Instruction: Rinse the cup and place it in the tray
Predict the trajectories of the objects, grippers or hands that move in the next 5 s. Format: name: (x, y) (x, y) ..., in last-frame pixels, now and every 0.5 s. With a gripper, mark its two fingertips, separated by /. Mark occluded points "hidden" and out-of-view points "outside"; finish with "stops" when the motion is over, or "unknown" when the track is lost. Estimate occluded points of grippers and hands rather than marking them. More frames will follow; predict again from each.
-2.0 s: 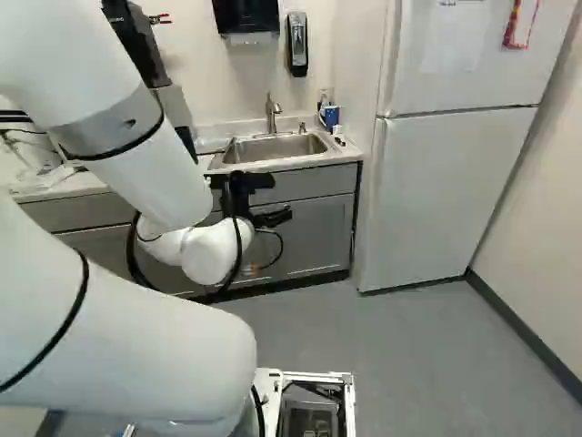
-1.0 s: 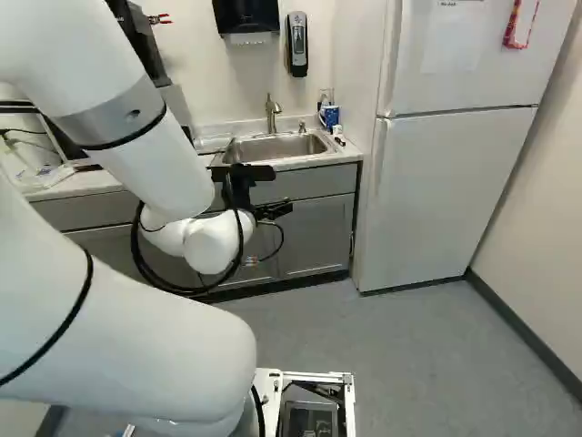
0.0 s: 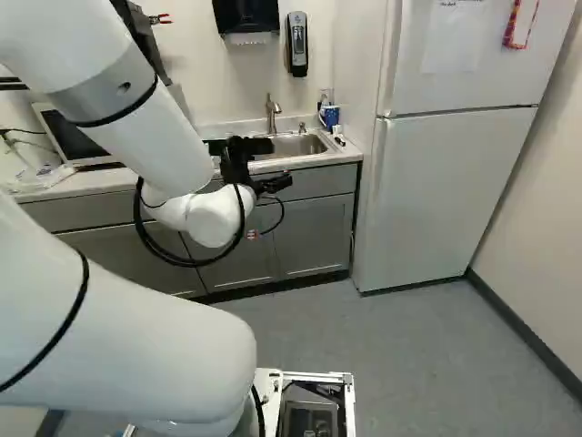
black robot gripper: (232, 178)/(289, 177) (232, 166)/(289, 164) (232, 155)/(289, 154) (231, 146)/(290, 144) (231, 136)/(290, 134) (231, 126)/(290, 124) (230, 116)/(290, 114) (230, 106)/(290, 104) (230, 100)/(290, 98) stops

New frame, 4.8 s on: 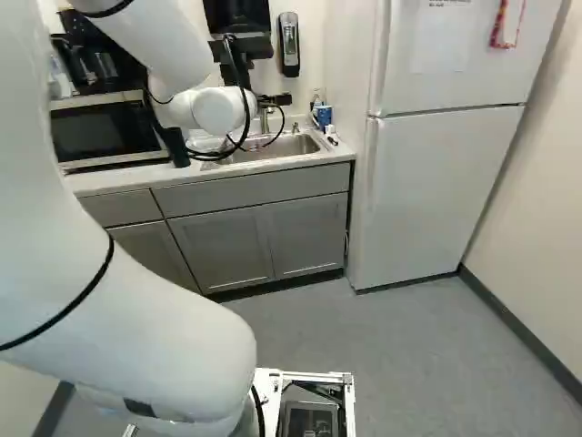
dark blue cup: (176, 147) (179, 147) (190, 146) (202, 146) (211, 146) (216, 146) (213, 148) (211, 149) (191, 153) (185, 156) (180, 157)
metal faucet handle: hidden hidden (286, 96) (297, 96) (313, 96) (324, 97) (329, 98) (334, 99) (319, 101) (316, 102) (313, 103)

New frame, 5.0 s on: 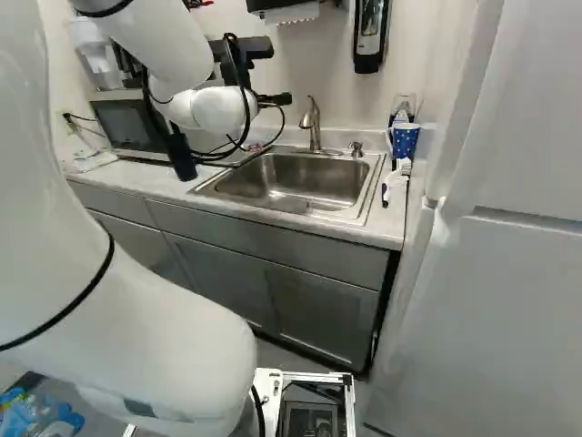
black robot gripper: (230, 98)/(290, 96) (230, 98)/(290, 96) (235, 98)/(291, 96) (241, 98)/(293, 96) (248, 98)/(297, 98) (256, 99)/(303, 100) (264, 101)/(309, 102) (269, 102)/(312, 104) (270, 100)/(312, 102) (270, 94)/(313, 96) (269, 92)/(313, 94)

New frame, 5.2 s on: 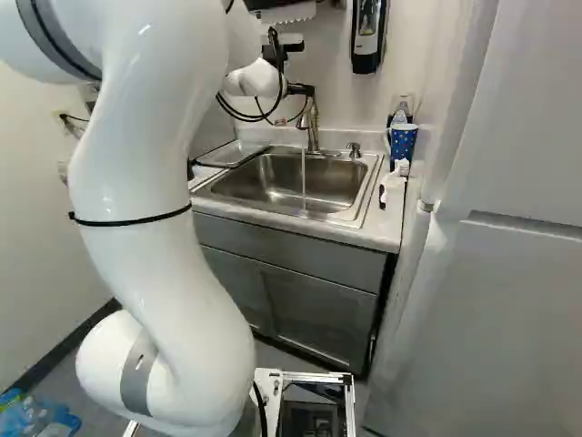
black robot gripper: (269, 92)/(313, 94) (266, 94)/(313, 96) (264, 95)/(316, 96) (264, 95)/(320, 98) (262, 105)/(322, 108) (262, 126)/(320, 128) (263, 148)/(317, 151) (258, 148)/(312, 152) (248, 148)/(301, 152) (235, 148)/(286, 150) (221, 147)/(272, 148)

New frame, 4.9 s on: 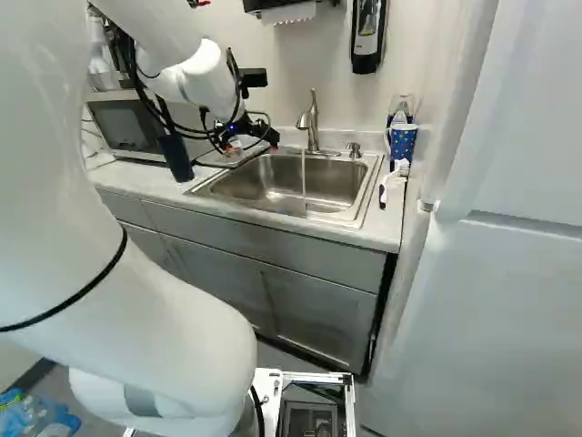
black robot gripper: (224, 147)/(275, 148) (210, 147)/(262, 149) (196, 147)/(247, 149) (182, 148)/(233, 149) (168, 151)/(219, 152) (162, 151)/(212, 152) (160, 149)/(210, 149) (159, 147)/(207, 145) (157, 147)/(204, 145) stops

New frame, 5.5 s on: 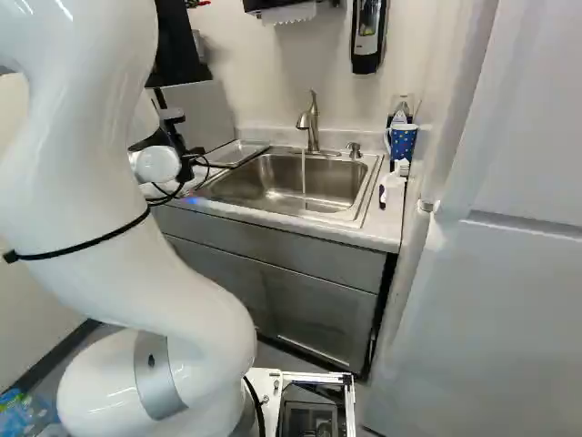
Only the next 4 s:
dark blue cup: (176, 158) (177, 158) (177, 158) (183, 147) (195, 136) (211, 129) (226, 122) (243, 128) (257, 137)
black robot gripper: (158, 154)/(203, 150) (163, 153)/(196, 150) (167, 152)/(190, 149) (172, 142)/(195, 139) (183, 131)/(206, 128) (200, 125)/(224, 123) (216, 118)/(241, 117) (233, 125)/(257, 124) (247, 134)/(272, 133)

